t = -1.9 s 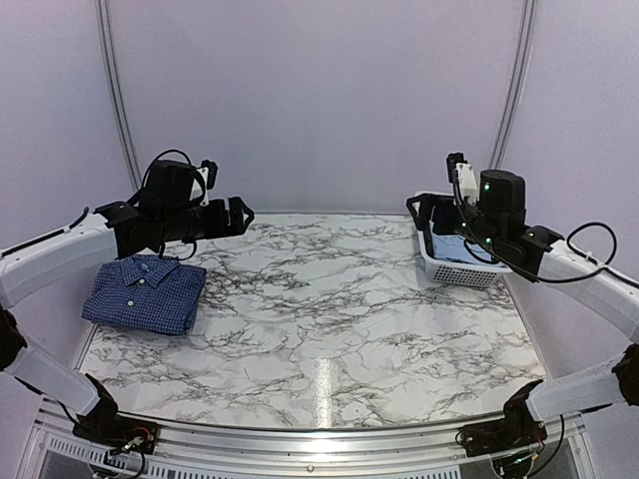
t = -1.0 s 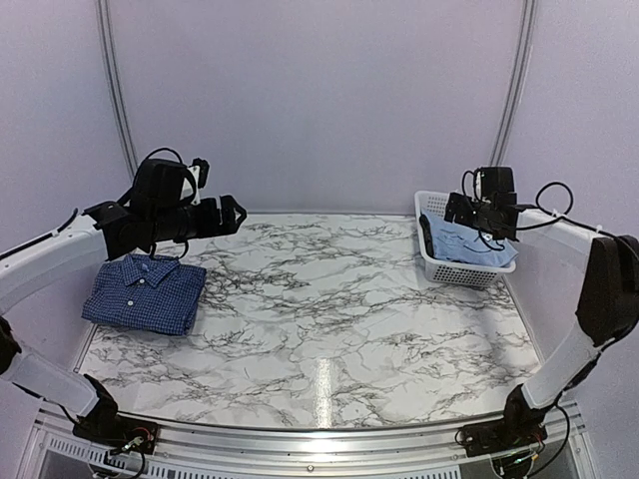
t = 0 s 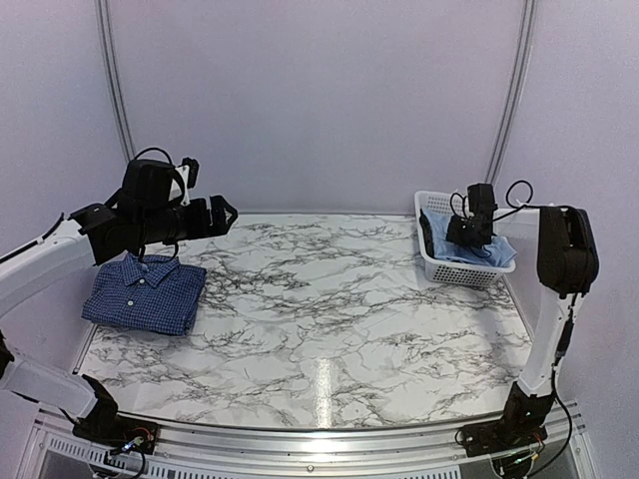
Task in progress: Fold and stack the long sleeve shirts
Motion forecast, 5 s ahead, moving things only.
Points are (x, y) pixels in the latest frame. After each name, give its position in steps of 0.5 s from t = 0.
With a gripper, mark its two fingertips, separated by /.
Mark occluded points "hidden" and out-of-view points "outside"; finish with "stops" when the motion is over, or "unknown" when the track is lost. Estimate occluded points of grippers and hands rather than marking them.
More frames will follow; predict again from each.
light blue long sleeve shirt: (466, 242) (447, 215) (417, 233) (389, 278) (384, 282) (382, 285) (359, 286) (340, 279) (340, 277) (340, 277) (337, 282)
robot's left gripper: (200, 220)/(235, 214) (200, 221)/(236, 214) (202, 223)/(237, 217) (207, 234)/(243, 228) (212, 241)/(247, 235) (212, 242)/(247, 236) (202, 268)/(236, 258) (209, 286)/(240, 271) (252, 291)/(272, 277) (265, 280)/(266, 280) (258, 255)/(258, 255)
robot's right gripper: (454, 236)/(454, 236) (446, 173)/(446, 173) (380, 167)/(380, 167) (320, 271)/(346, 258) (364, 255)/(391, 248) (342, 278)/(342, 278) (263, 283)/(263, 283) (270, 233)/(284, 234) (312, 254)/(337, 249) (348, 297)/(364, 292) (382, 302)/(382, 302)

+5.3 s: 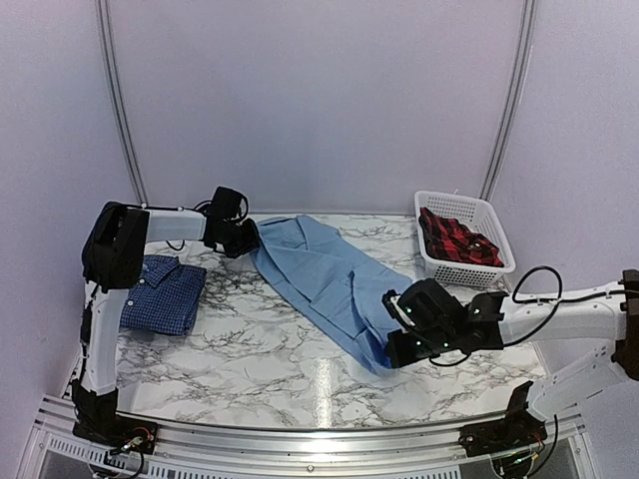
light blue long sleeve shirt: (334, 284) (335, 285) (334, 285) (333, 285) (310, 308) (301, 318) stops
robot's left gripper: (257, 245)/(257, 245) (258, 235)/(258, 235) (260, 229)/(261, 229) (262, 227)/(262, 227) (251, 218)/(251, 218) (249, 223)/(258, 217) (222, 224)/(248, 213) (263, 290)/(291, 290) (276, 297)/(298, 300) (282, 297)/(282, 297) (274, 284)/(274, 284)
robot's right gripper: (386, 350)/(386, 350) (388, 364)/(412, 361) (352, 290)/(385, 282) (358, 282)/(368, 278) (388, 318)/(388, 318) (378, 381)/(403, 371) (342, 312)/(374, 302) (322, 312)/(351, 299) (325, 316)/(348, 307) (337, 311)/(338, 311) (322, 314)/(345, 304)

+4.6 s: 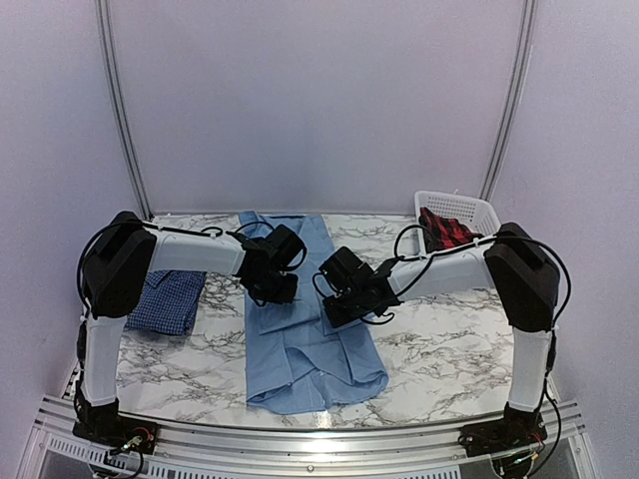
light blue long sleeve shirt: (304, 318) (300, 314) (298, 308) (297, 295) (302, 287) (318, 292) (318, 295) (319, 296) (322, 296) (323, 296) (327, 299)
robot's left gripper: (282, 297)/(282, 297) (266, 271)/(266, 271) (206, 233)/(206, 233) (164, 212)/(164, 212) (102, 205)/(102, 205) (91, 200)/(91, 200) (112, 204)/(112, 204) (151, 206)/(151, 206) stops
robot's right gripper: (338, 311)/(338, 311) (318, 313)/(344, 302) (316, 318)/(335, 309) (348, 276)/(348, 276) (419, 208)/(419, 208) (457, 164)/(457, 164) (433, 194)/(456, 191) (369, 287)/(385, 282) (418, 321)/(442, 322) (387, 322)/(410, 318) (401, 363)/(423, 358)

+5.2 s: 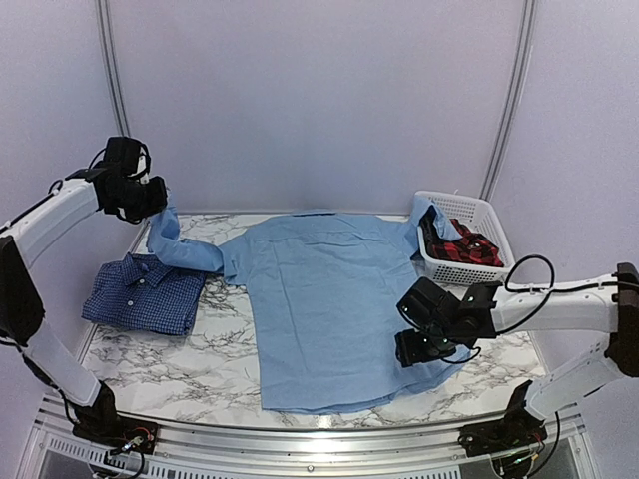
robot's left gripper: (165, 204)/(165, 204) (241, 276)/(243, 276) (213, 282)/(239, 281) (159, 292)/(185, 284) (152, 294)/(177, 284) (163, 299)/(187, 291) (202, 342)/(222, 338) (244, 390)/(261, 390) (272, 404)/(272, 404) (230, 397)/(230, 397) (229, 387)/(229, 387)
robot's right gripper: (397, 356)/(423, 350) (335, 302)/(362, 297) (293, 285)/(318, 279) (201, 313)/(219, 295) (205, 332)/(214, 320) (220, 290)/(220, 290) (278, 183)/(278, 183) (289, 186)/(289, 186) (289, 185)/(289, 185) (306, 171)/(306, 171) (328, 148)/(328, 148)

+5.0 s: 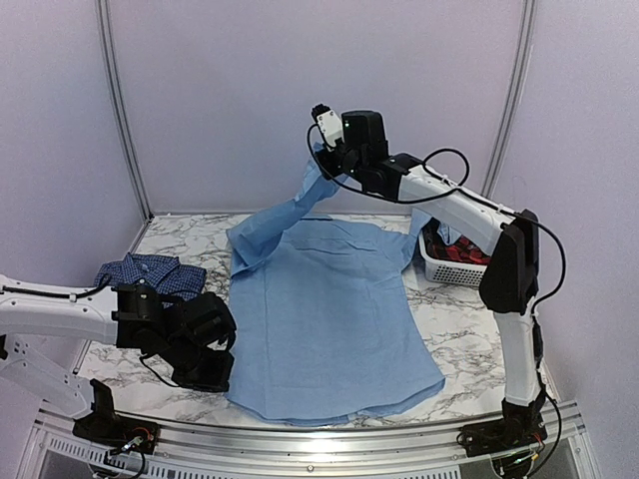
light blue long sleeve shirt: (326, 308) (336, 306) (344, 305) (348, 307) (348, 307) (348, 307) (349, 306) (349, 308) stops
robot's left gripper: (227, 389)/(227, 389) (254, 381)/(254, 381) (289, 383)/(289, 383) (300, 394)/(300, 394) (297, 390)/(313, 399) (267, 307)/(285, 309) (243, 286)/(255, 284) (265, 276)/(275, 274) (282, 262)/(289, 259) (298, 245)/(306, 240) (304, 252)/(312, 245)
robot's right gripper: (327, 149)/(327, 149) (349, 144)/(349, 144) (369, 151)/(369, 151) (389, 156)/(389, 156) (392, 160)/(392, 160) (395, 156)/(395, 156) (401, 139)/(401, 139) (395, 160)/(395, 160) (394, 165)/(394, 165) (381, 172)/(381, 172) (357, 176)/(357, 176)

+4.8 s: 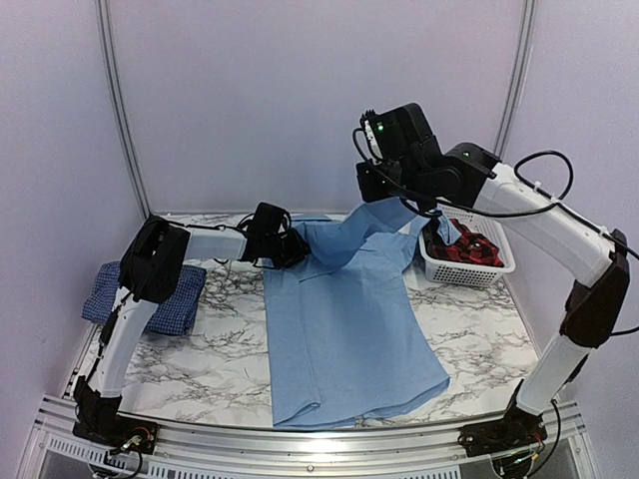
robot's left gripper: (303, 256)/(310, 250) (297, 255)/(304, 249) (253, 253)/(262, 245) (254, 308)/(270, 299) (254, 351)/(269, 349) (270, 360)/(271, 360) (295, 358)/(295, 358) (280, 374)/(280, 374) (275, 385)/(279, 384) (283, 392)/(283, 392) (277, 392)/(286, 391)
robot's right gripper: (372, 174)/(372, 174) (333, 192)/(333, 192) (272, 294)/(284, 288) (316, 287)/(339, 281) (330, 296)/(350, 292) (338, 287)/(357, 285) (337, 280)/(356, 280) (334, 285)/(352, 285) (328, 295)/(347, 292) (303, 329)/(318, 322) (310, 376)/(324, 366)

